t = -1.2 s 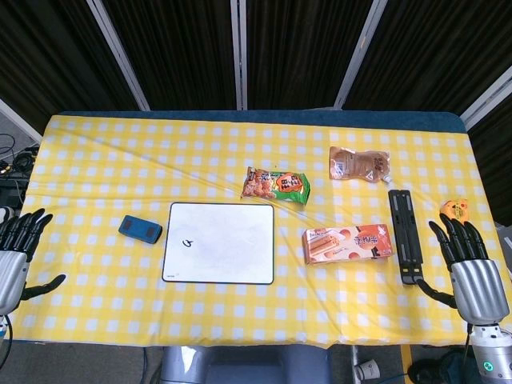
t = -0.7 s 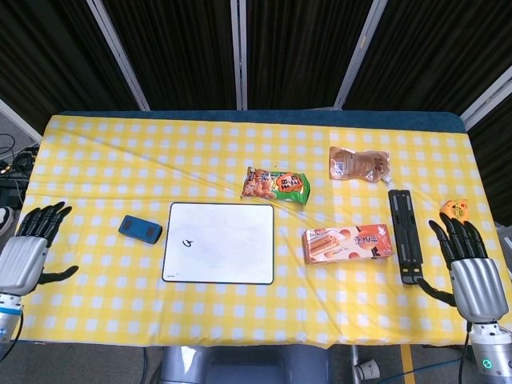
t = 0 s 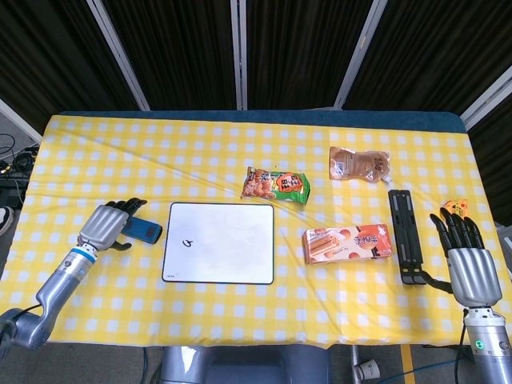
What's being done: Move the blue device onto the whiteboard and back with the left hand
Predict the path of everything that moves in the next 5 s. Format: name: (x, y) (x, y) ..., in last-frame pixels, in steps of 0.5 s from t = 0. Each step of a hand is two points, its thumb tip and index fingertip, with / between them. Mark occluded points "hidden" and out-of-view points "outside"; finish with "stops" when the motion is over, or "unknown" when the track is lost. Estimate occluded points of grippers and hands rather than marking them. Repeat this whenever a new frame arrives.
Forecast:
blue whiteboard eraser: (140, 229) (140, 229) (139, 230) (150, 229) (186, 238) (205, 253) (212, 261) (197, 248) (205, 256) (204, 255) (193, 245)
left robot hand: (130, 245)/(146, 202) (140, 244)/(157, 207) (139, 243)/(152, 214) (148, 242)/(159, 216) (185, 251)/(194, 225) (203, 265)/(213, 239) (210, 273)/(220, 248) (197, 260)/(205, 235) (205, 268)/(214, 243) (204, 267)/(213, 240) (193, 257)/(201, 231)

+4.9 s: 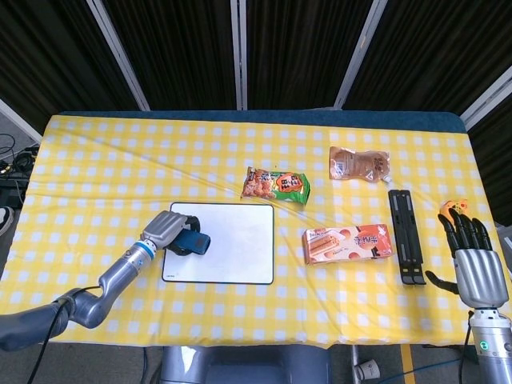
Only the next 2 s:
blue whiteboard eraser: (189, 240) (210, 263) (204, 261) (174, 235) (133, 223)
left robot hand: (190, 252)/(197, 226) (208, 275)/(220, 250) (202, 272)/(214, 247) (174, 247)/(182, 222) (133, 235)/(140, 210)

